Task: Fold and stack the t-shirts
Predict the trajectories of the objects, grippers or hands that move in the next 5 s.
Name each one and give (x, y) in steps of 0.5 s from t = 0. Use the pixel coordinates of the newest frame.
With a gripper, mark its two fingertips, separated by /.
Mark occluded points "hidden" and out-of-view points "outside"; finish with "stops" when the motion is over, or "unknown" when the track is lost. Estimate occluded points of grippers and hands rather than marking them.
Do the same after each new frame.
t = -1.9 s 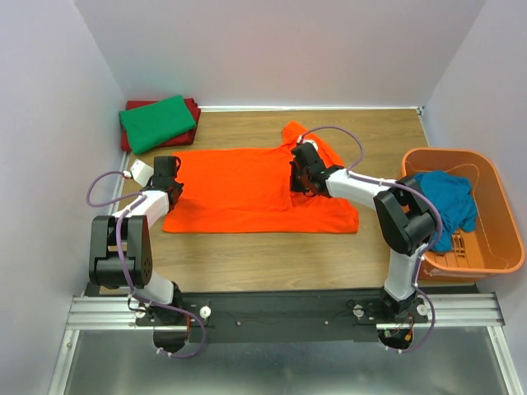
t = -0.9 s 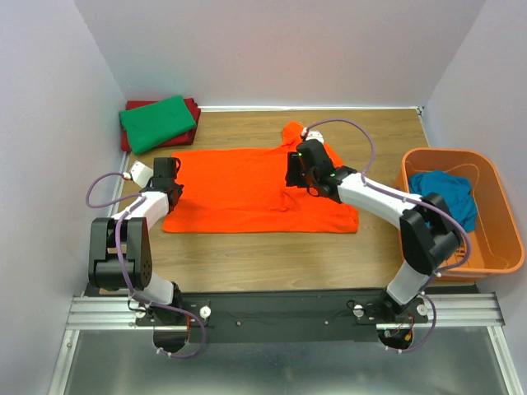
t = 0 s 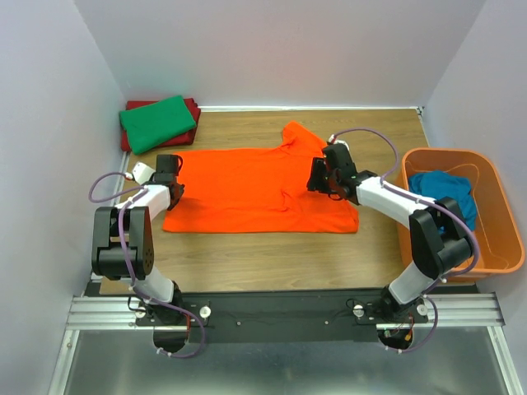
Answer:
robot's right gripper: (308, 185)/(322, 187) (299, 187)/(312, 188) (294, 181)/(306, 181) (319, 172)/(331, 174) (318, 178)/(323, 179) (322, 172)/(322, 172) (327, 170)/(327, 170) (329, 168)/(329, 168) stops

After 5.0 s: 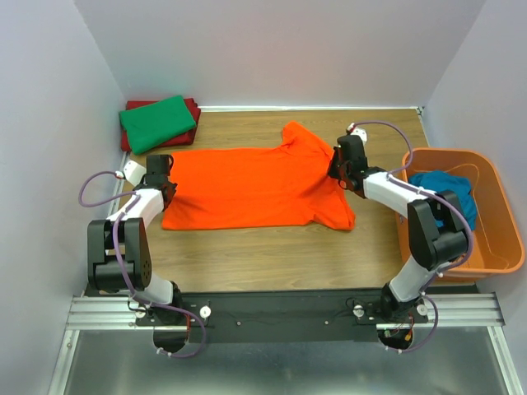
robot's left gripper: (165, 193)/(165, 193) (161, 195)/(166, 187) (160, 222)/(165, 214) (161, 225)/(166, 217) (163, 227)/(167, 219) (164, 221)/(166, 219) (165, 219)/(165, 219) (165, 218)/(165, 218) (161, 220)/(161, 220) (157, 222)/(157, 222) (147, 220)/(152, 210)
robot's right gripper: (331, 167)/(331, 167) (318, 169)/(338, 173) (331, 193)/(347, 201) (340, 214)/(350, 220) (344, 215)/(347, 217) (345, 204)/(348, 205) (344, 213)/(351, 216) (346, 221)/(346, 221) (353, 204)/(353, 204) (355, 210)/(357, 211) (342, 206)/(354, 209)

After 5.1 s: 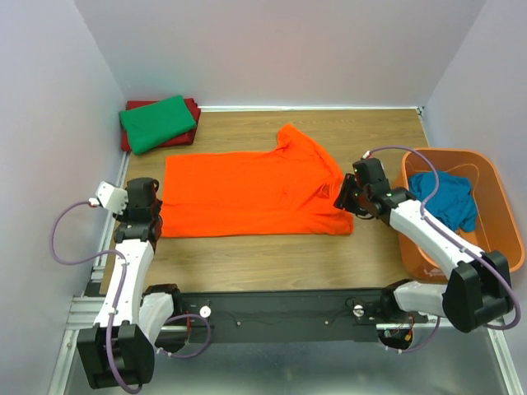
orange t-shirt: (257, 191) (264, 193) (271, 195) (278, 197) (281, 199) stops
robot's left gripper: (144, 210)/(148, 201) (185, 196)/(190, 190) (196, 217)/(202, 212) (206, 224)/(211, 219) (207, 217)/(214, 210) (201, 169)/(210, 164) (204, 168)/(213, 164) (205, 168)/(214, 165) (207, 170)/(215, 167) (208, 171)/(217, 168) (213, 175)/(221, 172)
robot's right gripper: (335, 203)/(346, 207) (317, 207)/(327, 212) (322, 209)/(334, 220) (341, 214)/(355, 230) (344, 205)/(361, 219) (318, 202)/(327, 204) (313, 200)/(322, 201) (317, 201)/(319, 202) (318, 193)/(318, 193) (309, 200)/(321, 202) (340, 185)/(353, 189)

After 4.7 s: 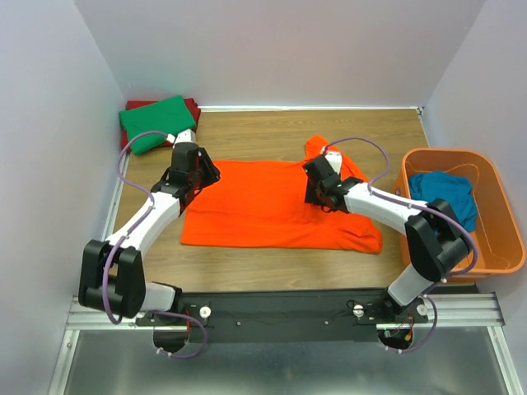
robot's left gripper: (210, 174)/(218, 171) (213, 175)/(221, 172) (213, 175)/(220, 172) (213, 175)/(220, 172) (213, 175)/(220, 172) (206, 170)/(214, 166) (198, 153)/(204, 148) (194, 164)/(200, 158) (192, 164)/(197, 160) (193, 162)/(193, 162) (188, 160)/(188, 160)
robot's right gripper: (311, 196)/(325, 198) (340, 184)/(356, 190) (338, 190)/(354, 196) (336, 192)/(341, 194) (342, 191)/(343, 191) (341, 183)/(354, 188) (332, 161)/(345, 166) (332, 161)/(345, 166) (332, 160)/(344, 165) (326, 144)/(340, 149) (321, 130)/(331, 134)

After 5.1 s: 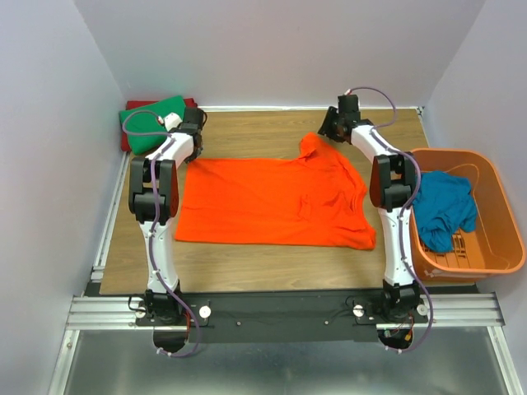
orange t-shirt: (277, 198) (276, 198) (276, 196) (276, 192) (275, 186) (275, 183) (274, 187) (274, 192) (274, 195) stops
robot's left gripper: (188, 158)/(188, 158) (188, 157)/(188, 157) (187, 155)/(187, 155) (184, 153)/(184, 153) (184, 146)/(184, 146) (188, 142)/(188, 142) (190, 153)/(190, 153) (188, 156)/(188, 156) (182, 159)/(182, 159) (184, 170)/(184, 170) (184, 173)/(184, 173)
robot's right gripper: (318, 134)/(328, 138) (307, 137)/(316, 140) (315, 138)/(315, 138) (326, 128)/(326, 128) (331, 124)/(331, 124) (340, 118)/(340, 118) (346, 143)/(346, 143) (352, 160)/(352, 160) (356, 168)/(356, 168) (356, 177)/(356, 177) (356, 181)/(356, 181)

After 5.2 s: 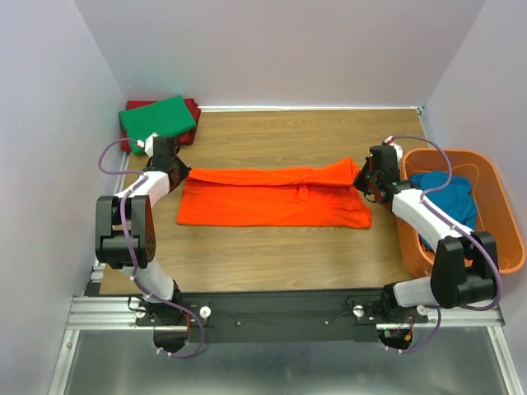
robot's left gripper: (184, 173)/(184, 173) (184, 184)/(187, 181) (179, 167)/(184, 162) (179, 163)/(184, 159) (179, 164)/(184, 160) (179, 164)/(185, 160) (180, 166)/(185, 162) (180, 166)/(185, 162) (186, 165)/(191, 162) (285, 170)/(292, 171) (315, 189)/(324, 194)
robot's right gripper: (357, 181)/(357, 181) (350, 189)/(362, 195) (321, 173)/(334, 176) (313, 180)/(316, 180) (312, 199)/(314, 200) (308, 190)/(319, 192) (325, 184)/(334, 185) (325, 194)/(334, 195) (313, 207)/(321, 208) (353, 185)/(359, 188) (360, 184)/(366, 187)

